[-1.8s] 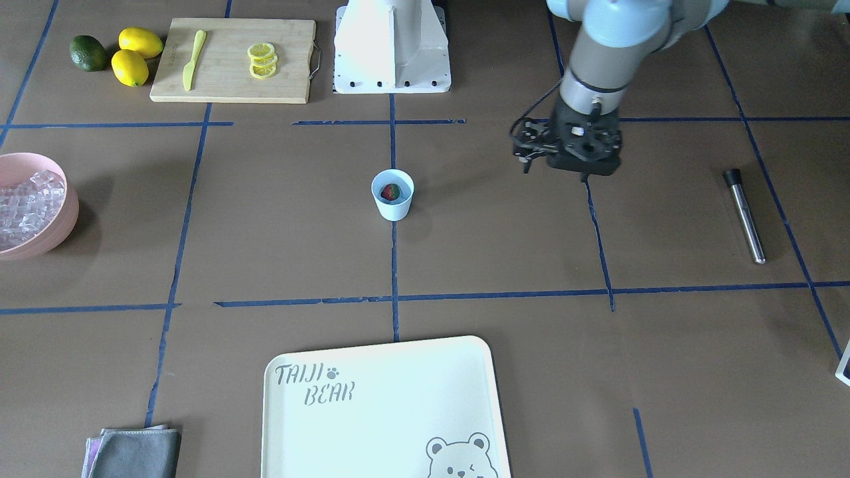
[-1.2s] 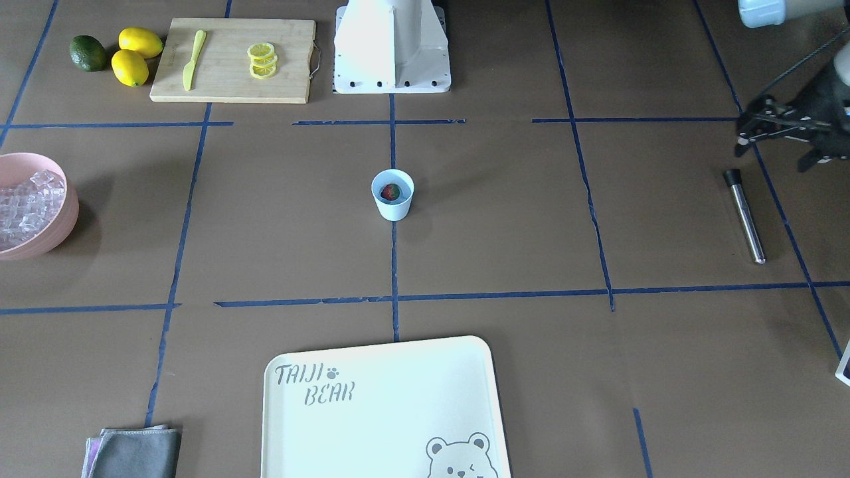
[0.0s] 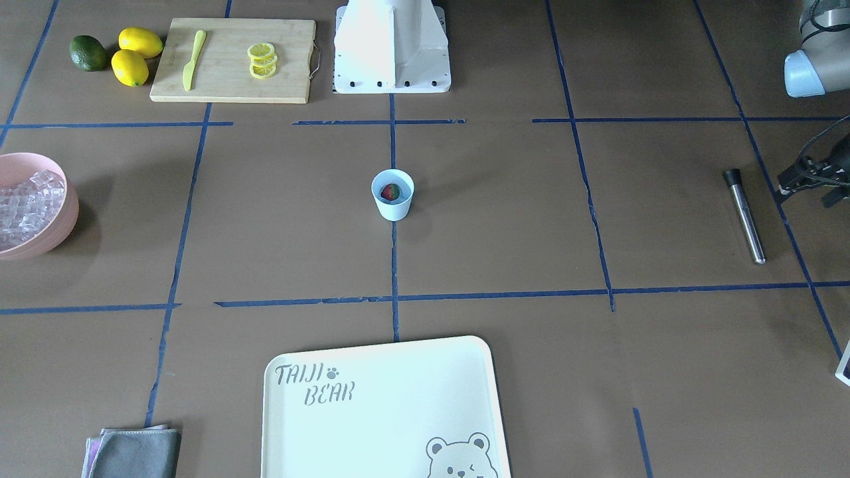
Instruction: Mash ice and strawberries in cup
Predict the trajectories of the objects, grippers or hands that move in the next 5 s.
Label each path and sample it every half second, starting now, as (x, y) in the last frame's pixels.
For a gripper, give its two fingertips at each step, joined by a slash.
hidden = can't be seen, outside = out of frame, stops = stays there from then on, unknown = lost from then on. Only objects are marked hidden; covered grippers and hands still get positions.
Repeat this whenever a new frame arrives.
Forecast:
steel muddler with black tip: (745, 215) (745, 215) (745, 215) (745, 216) (741, 218) (706, 231) (670, 245) (600, 229) (509, 197) (426, 166) (396, 140)
robot's left gripper: (822, 204)/(777, 200) (787, 223)/(743, 219) (772, 235)/(730, 231) (765, 236)/(726, 232) (749, 238)/(736, 236) (748, 251)/(734, 248) (712, 281)/(695, 274) (594, 267)/(579, 256) (487, 223)/(474, 208) (412, 175)/(403, 160) (382, 145)/(374, 131)

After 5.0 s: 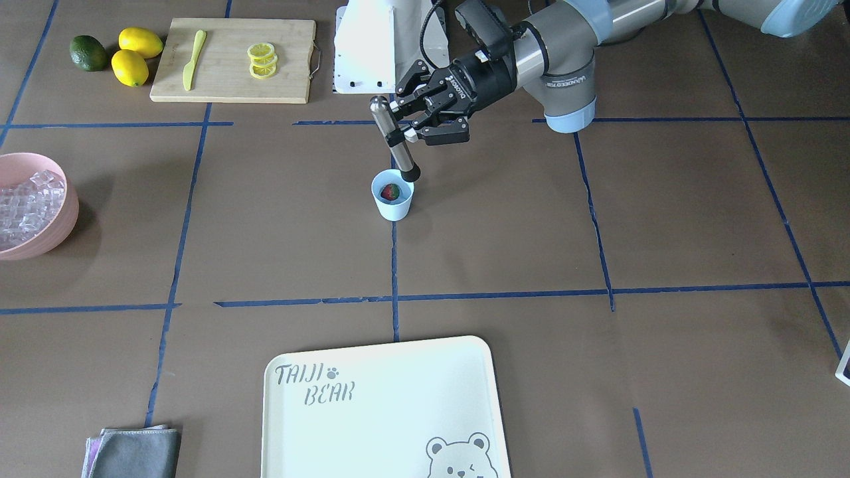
steel muddler with black tip: (396, 139) (393, 148) (390, 157) (386, 162) (381, 155) (375, 148) (412, 157) (465, 172) (518, 187) (591, 194) (672, 197)
robot's left gripper: (383, 145)/(374, 131) (376, 145)/(367, 132) (381, 156)/(372, 144) (376, 165)/(367, 154) (372, 166)/(363, 155) (362, 151)/(353, 140) (369, 156)/(358, 143) (402, 176)/(388, 166) (490, 208)/(476, 199) (615, 227)/(598, 220) (750, 240)/(730, 238)

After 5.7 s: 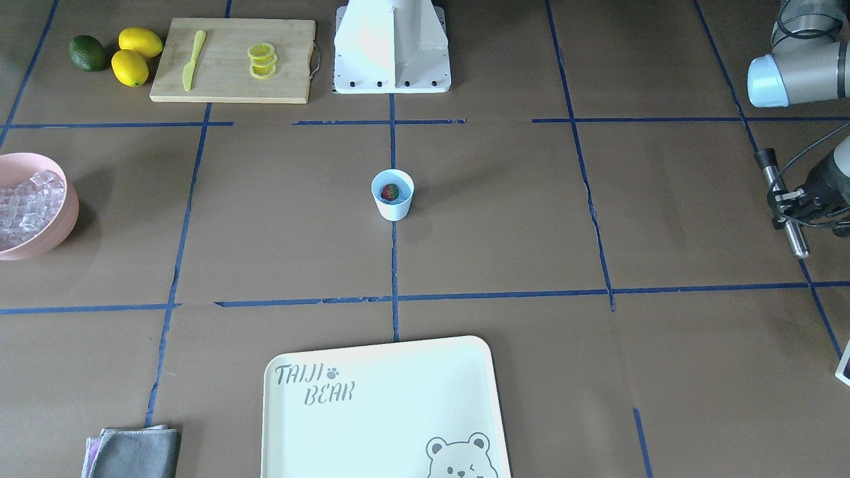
steel muddler with black tip: (782, 202) (775, 210) (767, 218) (764, 215) (761, 213) stops
robot's left gripper: (793, 225)/(776, 225) (796, 238)/(782, 239) (777, 238)/(763, 239) (768, 230)/(755, 231) (777, 226)/(748, 227) (776, 220)/(733, 219) outside/(809, 197) outside outside outside outside

